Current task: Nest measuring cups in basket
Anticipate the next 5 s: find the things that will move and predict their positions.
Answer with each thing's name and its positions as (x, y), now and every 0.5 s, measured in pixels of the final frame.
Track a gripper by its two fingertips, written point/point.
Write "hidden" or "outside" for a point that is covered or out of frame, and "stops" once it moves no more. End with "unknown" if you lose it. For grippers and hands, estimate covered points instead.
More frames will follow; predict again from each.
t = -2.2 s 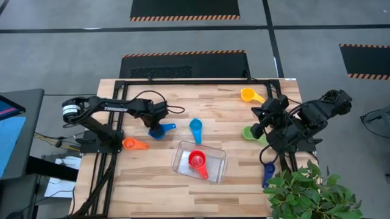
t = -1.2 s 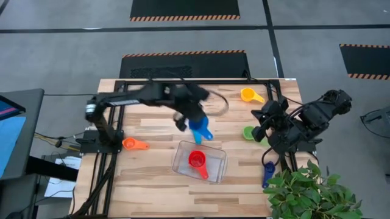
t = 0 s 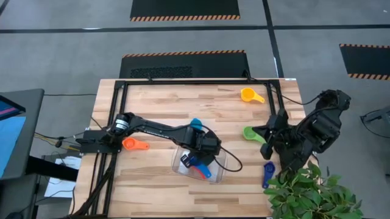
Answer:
robot's left gripper: (204, 154)/(204, 154) (202, 152)/(202, 152) (202, 154)/(200, 156) (199, 132)/(197, 135) (170, 123)/(169, 127) (169, 121)/(168, 124) (172, 120)/(171, 124) (172, 120)/(172, 124) (173, 120)/(173, 124) (174, 120)/(174, 124) (176, 120)/(176, 123)
robot's right gripper: (252, 129)/(253, 128) (252, 132)/(253, 131) (252, 131)/(253, 131) (252, 131)/(253, 131) (247, 80)/(248, 80) (230, 65)/(231, 65) (237, 73)/(238, 73) (240, 87)/(241, 87) (240, 88)/(243, 86) (246, 96)/(252, 93) (243, 97)/(248, 94)

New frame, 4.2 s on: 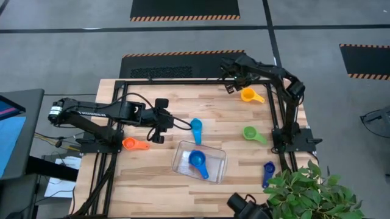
yellow measuring cup: (251, 96) (248, 97) (246, 99) (244, 100) (244, 100) (244, 100) (239, 100) (225, 96) (216, 113) (207, 136) (199, 158)
robot's left gripper: (173, 120)/(173, 124) (175, 120)/(174, 124) (176, 120)/(176, 124) (176, 120)/(176, 124) (176, 120)/(176, 124) (176, 122)/(176, 126) (176, 122)/(176, 125) (171, 116)/(171, 120) (142, 128)/(142, 131) (140, 130)/(141, 132) (137, 126)/(138, 128)
robot's right gripper: (242, 89)/(246, 87) (246, 96)/(252, 92) (242, 98)/(247, 95) (231, 99)/(235, 95) (231, 99)/(235, 97) (234, 103)/(239, 101) (230, 103)/(230, 103) (213, 97)/(213, 97) (208, 127)/(208, 127) (196, 158)/(196, 158) (184, 158)/(184, 158)

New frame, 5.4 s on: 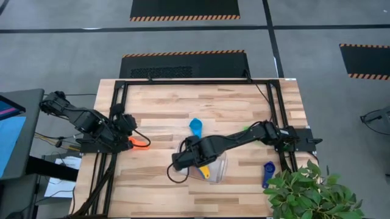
robot's left gripper: (136, 125)/(137, 127) (136, 125)/(137, 127) (136, 125)/(137, 127) (136, 125)/(137, 127) (136, 125)/(137, 127) (136, 128)/(136, 129) (147, 130)/(147, 132) (174, 126)/(175, 128) (170, 112)/(170, 114) stops
robot's right gripper: (188, 160)/(188, 160) (189, 159)/(189, 159) (190, 160)/(190, 160) (188, 161)/(191, 161) (190, 160)/(194, 160) (178, 149)/(183, 147) (210, 127)/(213, 124) (225, 110)/(227, 108) (248, 124)/(250, 123) (248, 134)/(253, 131) (242, 137)/(250, 133)

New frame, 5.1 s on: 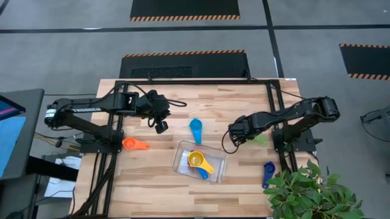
green measuring cup: (255, 136) (255, 136) (241, 126) (218, 126) (198, 146) (202, 162) stops
robot's left gripper: (170, 112)/(170, 114) (170, 112)/(170, 114) (169, 113)/(170, 114) (145, 116)/(145, 118) (137, 119)/(137, 121) (142, 121)/(142, 123) (146, 124)/(147, 125) stops
robot's right gripper: (242, 138)/(249, 134) (242, 138)/(249, 135) (236, 130)/(236, 130) (206, 115)/(206, 115) (186, 150)/(186, 150) (194, 158)/(194, 158) (190, 163)/(190, 162) (188, 166)/(190, 165) (189, 169)/(190, 167) (188, 169)/(190, 166) (191, 172)/(193, 170)

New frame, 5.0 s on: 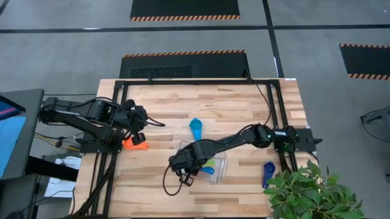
green measuring cup: (202, 162) (203, 162) (203, 162) (203, 162) (203, 162) (203, 161) (202, 161) (201, 161) (197, 163) (193, 164) (191, 166)
robot's right gripper: (191, 172)/(193, 170) (193, 172)/(194, 170) (193, 173)/(197, 165) (204, 167)/(208, 159) (203, 159)/(205, 156) (207, 160)/(207, 159) (207, 156)/(208, 155) (211, 158)/(212, 157) (211, 165)/(211, 165) (202, 171)/(203, 171) (211, 166)/(211, 166)

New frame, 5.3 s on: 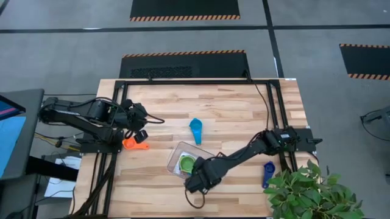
blue measuring cup: hidden (190, 169) (189, 170) (182, 175) (172, 183) stops
green measuring cup: (191, 167) (191, 167) (190, 168) (183, 172) (171, 180) stops
clear plastic basket: (195, 165) (195, 165) (194, 166) (186, 171) (173, 177) stops
robot's left gripper: (147, 121)/(147, 122) (163, 127)/(163, 129) (175, 169)/(175, 170) (162, 173)/(163, 175) (152, 186)/(152, 188) (151, 167)/(151, 169) (165, 150)/(166, 150) (183, 152)/(183, 152) (186, 158)/(186, 158) (154, 148)/(154, 148) (140, 152)/(140, 152)
robot's right gripper: (213, 172)/(213, 172) (207, 150)/(208, 150) (213, 139)/(214, 139) (220, 148)/(221, 148) (221, 152)/(222, 151) (212, 135)/(213, 134) (214, 129)/(214, 128) (215, 131)/(215, 130) (215, 130)/(215, 130) (207, 124)/(208, 123) (188, 125)/(190, 121)

